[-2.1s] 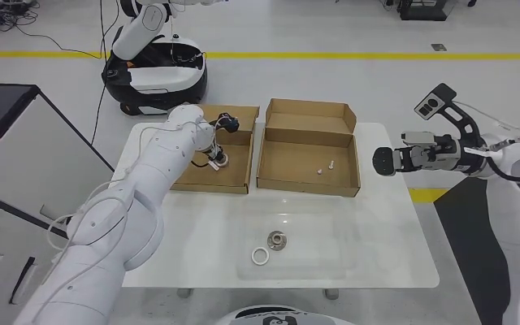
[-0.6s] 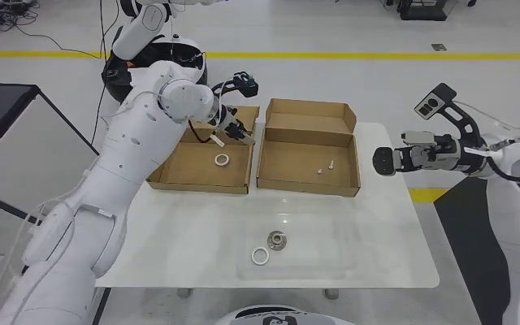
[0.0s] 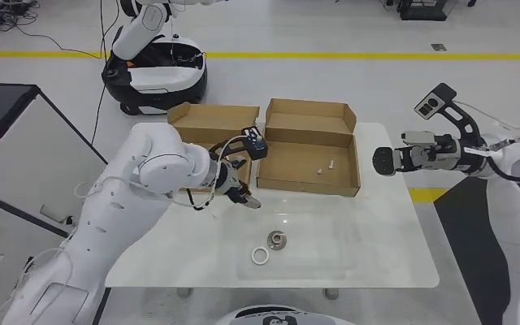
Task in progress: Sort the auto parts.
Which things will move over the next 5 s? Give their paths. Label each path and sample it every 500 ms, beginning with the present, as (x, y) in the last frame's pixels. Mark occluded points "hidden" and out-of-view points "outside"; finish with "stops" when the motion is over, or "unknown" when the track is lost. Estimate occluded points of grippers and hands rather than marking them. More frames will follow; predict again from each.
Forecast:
robot's left gripper: (246, 185) (252, 199) (260, 210) (269, 224) (270, 227) (270, 233) (275, 237) stops

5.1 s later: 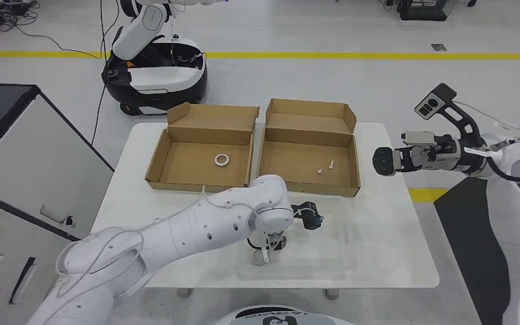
metal flange: (277, 240) (278, 238) (279, 213) (274, 191) (270, 184) (267, 182) (248, 164) (222, 141) (161, 107) (65, 96) (92, 100)
robot's left gripper: (275, 238) (276, 236) (279, 211) (270, 189) (264, 182) (264, 185) (241, 167) (219, 145) (158, 112) (66, 104) (68, 106)

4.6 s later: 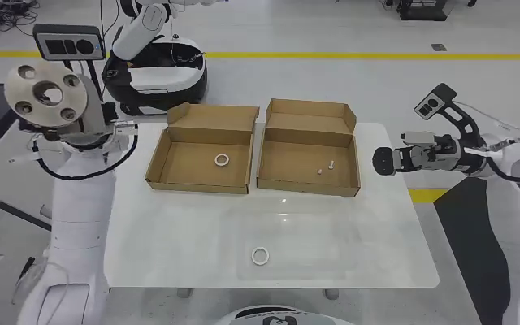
metal flange: (46, 94) (103, 102) (107, 105) (111, 109) (139, 119) (139, 122) (112, 118) (139, 114) (195, 124) (218, 120) (211, 128)
robot's left gripper: (61, 106) (105, 112) (179, 130) (108, 118) (156, 133) (130, 129) (117, 128) (117, 128) (206, 130) (202, 111) (205, 130)

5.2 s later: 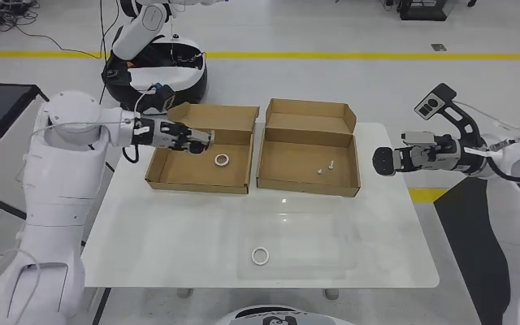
metal flange: (208, 139) (192, 141) (195, 141) (198, 149) (200, 157) (200, 162) (200, 164) (200, 165) (200, 165) (200, 165) hidden
robot's left gripper: (201, 140) (184, 142) (191, 140) (196, 155) (200, 157) (197, 160) (197, 162) (194, 147) (208, 138) (220, 151) (238, 164)

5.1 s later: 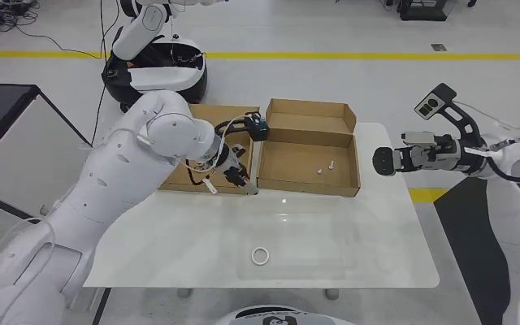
robot's left gripper: (244, 172) (255, 203) (256, 205) (264, 227) (276, 235) (273, 244) (265, 243) stops

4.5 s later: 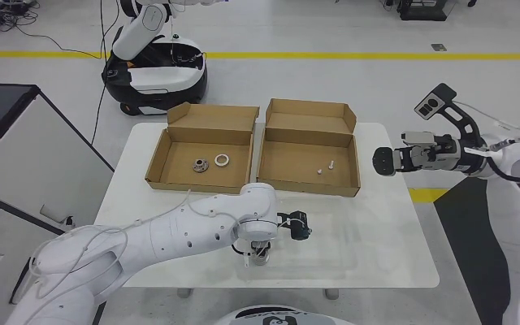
robot's left gripper: (261, 241) (262, 242) (261, 240) (261, 238) (259, 235) (260, 240) (269, 245) (269, 246) (269, 248) stops

